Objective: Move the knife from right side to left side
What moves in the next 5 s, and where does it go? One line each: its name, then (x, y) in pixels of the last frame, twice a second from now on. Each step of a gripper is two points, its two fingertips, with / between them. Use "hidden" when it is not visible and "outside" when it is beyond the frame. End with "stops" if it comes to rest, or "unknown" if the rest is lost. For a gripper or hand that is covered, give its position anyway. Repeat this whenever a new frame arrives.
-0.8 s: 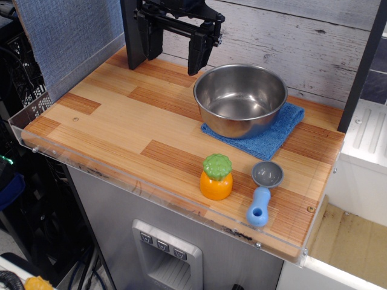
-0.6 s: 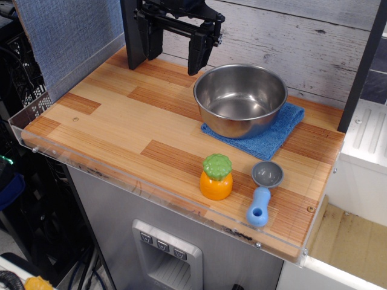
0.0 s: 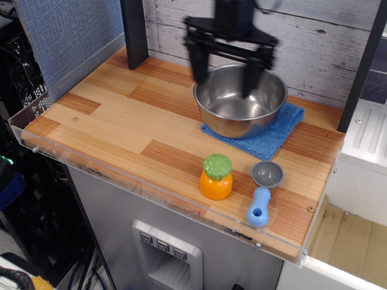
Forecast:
grey scoop with blue handle: (264, 192) (264, 192) (264, 192) (264, 192) (264, 192) (264, 192) (268, 193) (276, 195) (272, 155) (231, 104) (178, 77)
black robot gripper: (200, 82)/(246, 97) (269, 116)/(320, 138) (267, 156)/(319, 183) (258, 177)/(308, 206) (247, 184)/(294, 212) (242, 192)/(287, 220) (246, 201)/(283, 225) (258, 205)/(282, 221) (256, 167)/(277, 178) (216, 114)/(237, 123) (165, 87)/(182, 95)

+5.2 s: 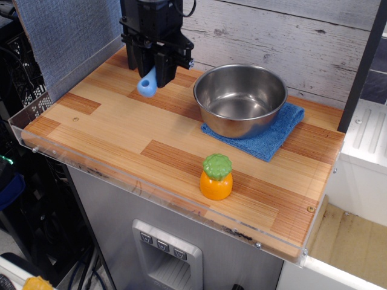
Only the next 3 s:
grey scoop with blue handle: (158, 69) (137, 74) (114, 85) (113, 83) (121, 90) stops
black robot gripper: (145, 79)/(161, 87) (124, 85)/(140, 92) (102, 97)/(117, 103) (99, 94)/(117, 102) (102, 90)/(132, 103) (99, 70)/(134, 83) (126, 77)/(163, 88)

